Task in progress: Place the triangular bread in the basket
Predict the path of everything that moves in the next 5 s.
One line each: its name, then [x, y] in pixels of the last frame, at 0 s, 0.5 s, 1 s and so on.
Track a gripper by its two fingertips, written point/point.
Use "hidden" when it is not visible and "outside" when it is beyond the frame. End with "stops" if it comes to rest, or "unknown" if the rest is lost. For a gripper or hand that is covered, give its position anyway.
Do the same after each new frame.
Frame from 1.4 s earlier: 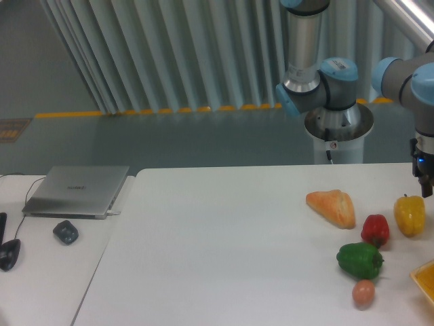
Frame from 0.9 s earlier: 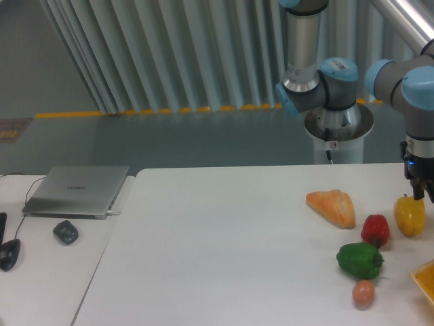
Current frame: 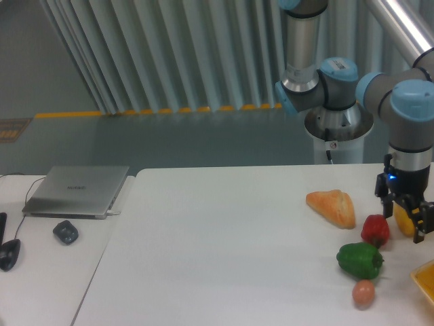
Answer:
triangular bread: [333, 207] [333, 207] [333, 207] [333, 207] [333, 207] [333, 208] [335, 210] [337, 212] [339, 207] [342, 199] [373, 208]
gripper: [419, 240]/[390, 217] [380, 240]/[354, 217] [354, 217]/[334, 192] [339, 218]/[327, 192] [336, 224]/[328, 196] [337, 219]/[332, 190] [331, 221]/[327, 194] [335, 221]/[333, 204] [338, 211]/[337, 206] [335, 199]/[334, 194] [372, 204]/[369, 200]

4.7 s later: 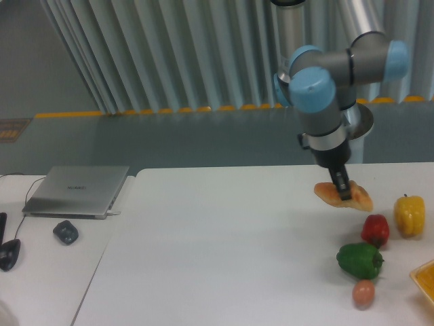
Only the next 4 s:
triangular bread: [344, 196] [394, 217] [433, 235] hidden hidden hidden hidden hidden hidden
gripper: [342, 197]/[341, 193] [404, 217]/[400, 212] outside outside outside outside outside outside/[426, 219] outside/[408, 212]

